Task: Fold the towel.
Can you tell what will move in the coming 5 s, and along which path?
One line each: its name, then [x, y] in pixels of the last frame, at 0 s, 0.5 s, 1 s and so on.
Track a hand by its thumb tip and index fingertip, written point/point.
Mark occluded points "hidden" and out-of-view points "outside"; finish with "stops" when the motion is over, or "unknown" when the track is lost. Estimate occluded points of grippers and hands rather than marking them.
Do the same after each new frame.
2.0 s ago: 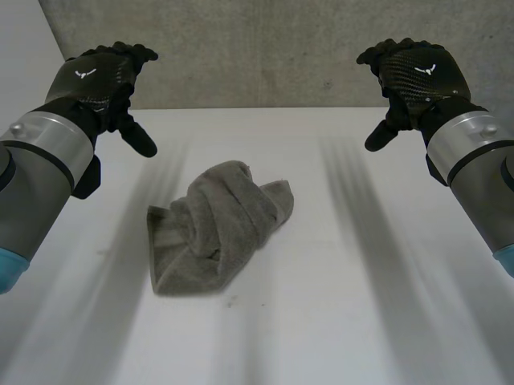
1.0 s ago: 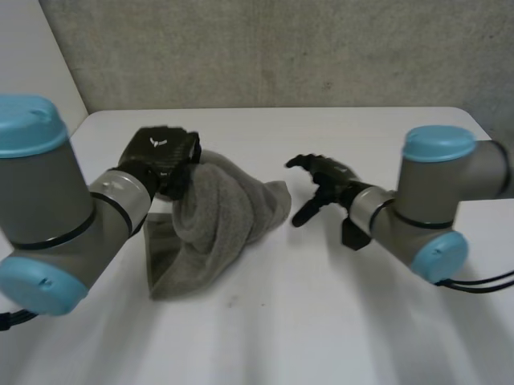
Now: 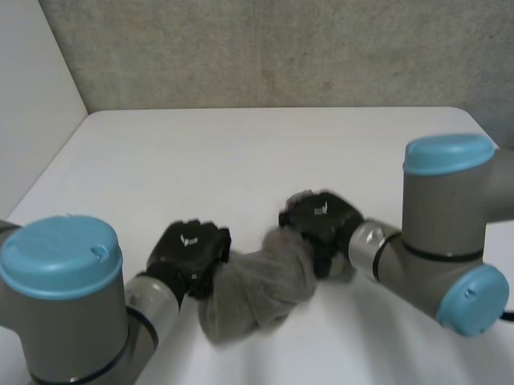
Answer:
gray towel: [271, 274] [271, 274] [271, 274] [245, 265] [220, 266] [204, 254] [186, 261] [187, 264] [192, 256] [211, 208] [215, 146]
left robot hand: [213, 282]/[226, 258] [228, 209]/[251, 148] [278, 254]/[302, 229] [228, 211]/[241, 191] [182, 209]/[195, 185] [145, 193]/[157, 170] [100, 233]/[112, 207] [179, 248]/[213, 180] [194, 243]/[222, 194] [201, 182]/[214, 159] [189, 184]/[202, 156]
right robot hand: [320, 271]/[284, 224] [377, 261]/[354, 192] [399, 277]/[381, 209] [393, 275]/[374, 208] [314, 264]/[300, 229] [298, 224]/[286, 209] [300, 269]/[271, 207] [315, 286]/[289, 222] [294, 258]/[278, 204] [283, 176]/[272, 153] [303, 168]/[287, 140]

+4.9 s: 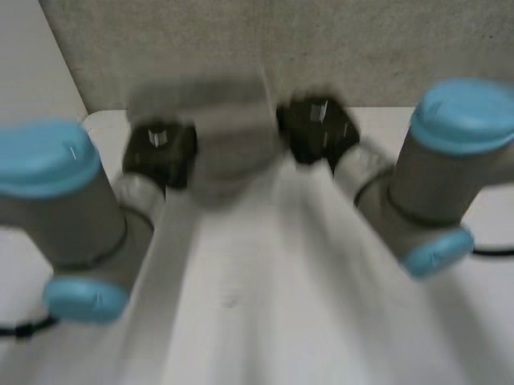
gray towel: [214, 135] [223, 193] [229, 238] [224, 233] [231, 223] [248, 210] [264, 198] [272, 194] [273, 195] [275, 197] [270, 201]
left robot hand: [183, 176]/[193, 152] [214, 213]/[239, 168] [242, 238]/[275, 183] [254, 220]/[272, 193] [233, 203]/[245, 184] [190, 186]/[202, 164] [147, 169]/[159, 144] [132, 172]/[143, 148] [136, 189]/[144, 168] [139, 205]/[145, 188] [127, 210]/[134, 191]
right robot hand: [297, 154]/[282, 131] [328, 224]/[306, 179] [354, 279]/[327, 218] [361, 281]/[335, 220] [367, 257]/[342, 203] [371, 216]/[349, 173] [376, 174]/[356, 143] [366, 181]/[344, 150] [347, 220]/[320, 183] [328, 259]/[296, 216] [364, 228]/[328, 185]

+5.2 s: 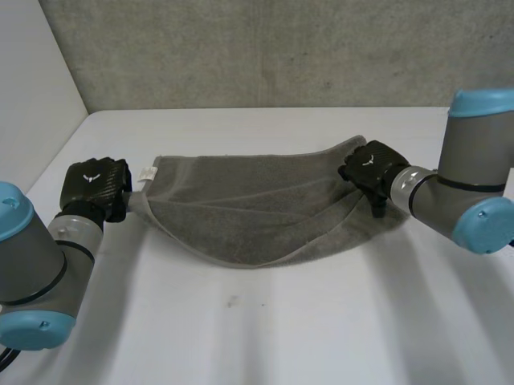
gray towel: [268, 202] [272, 199] [284, 197] [266, 214] [258, 98] [269, 166] [268, 178] [267, 189] [273, 189] [277, 186] [276, 176]
left robot hand: [123, 212]/[129, 192] [119, 209]/[126, 189] [100, 191]/[109, 167] [82, 142]/[96, 115] [90, 69]/[101, 40] [130, 179]/[136, 159] [133, 208]/[143, 186] [137, 237]/[149, 213] [120, 195]/[130, 175] [85, 116]/[100, 92] [111, 84]/[124, 62]
right robot hand: [378, 215]/[341, 172] [385, 195]/[372, 175] [456, 167]/[446, 144] [478, 145]/[464, 125] [461, 33]/[450, 29] [413, 170]/[403, 150] [417, 204]/[404, 183] [422, 237]/[406, 216] [447, 203]/[433, 185] [501, 99]/[486, 75] [459, 82]/[447, 59]

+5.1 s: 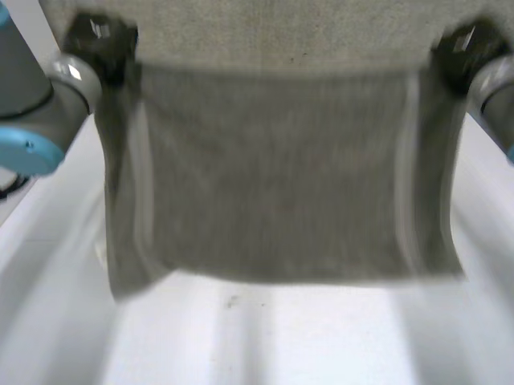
gray towel: [276, 174] [271, 109] [279, 189] [279, 212] [277, 211] [277, 204] [277, 204] [301, 208] [321, 214] [288, 214] [288, 216]
left robot hand: [120, 80]/[132, 59] [132, 95]/[141, 81] [126, 214]/[137, 195] [133, 214]/[145, 193] [150, 192]/[165, 159] [157, 181]/[178, 120] [150, 192]/[170, 116] [154, 219]/[170, 143] [153, 221]/[170, 145] [159, 222]/[177, 145] [184, 220]/[204, 144]
right robot hand: [446, 83]/[434, 61] [436, 96]/[423, 76] [436, 222]/[418, 201] [434, 220]/[416, 195] [423, 193]/[407, 157] [415, 187]/[400, 138] [423, 211]/[409, 168] [457, 227]/[445, 196] [422, 208]/[407, 179] [266, 202]/[241, 168] [314, 225]/[283, 162]

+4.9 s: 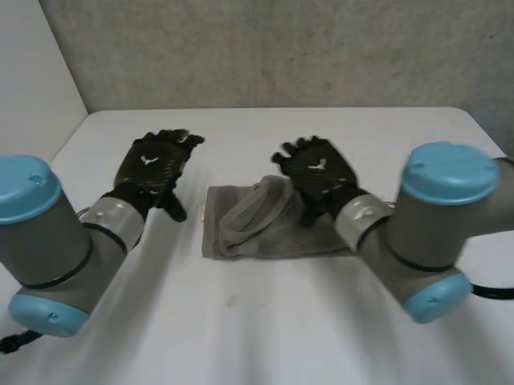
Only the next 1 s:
left robot hand: [182, 218]/[202, 140] [193, 227]/[209, 157] [202, 234]/[214, 170]
right robot hand: [306, 223]/[275, 158] [345, 233]/[318, 180] [376, 241]/[353, 198]

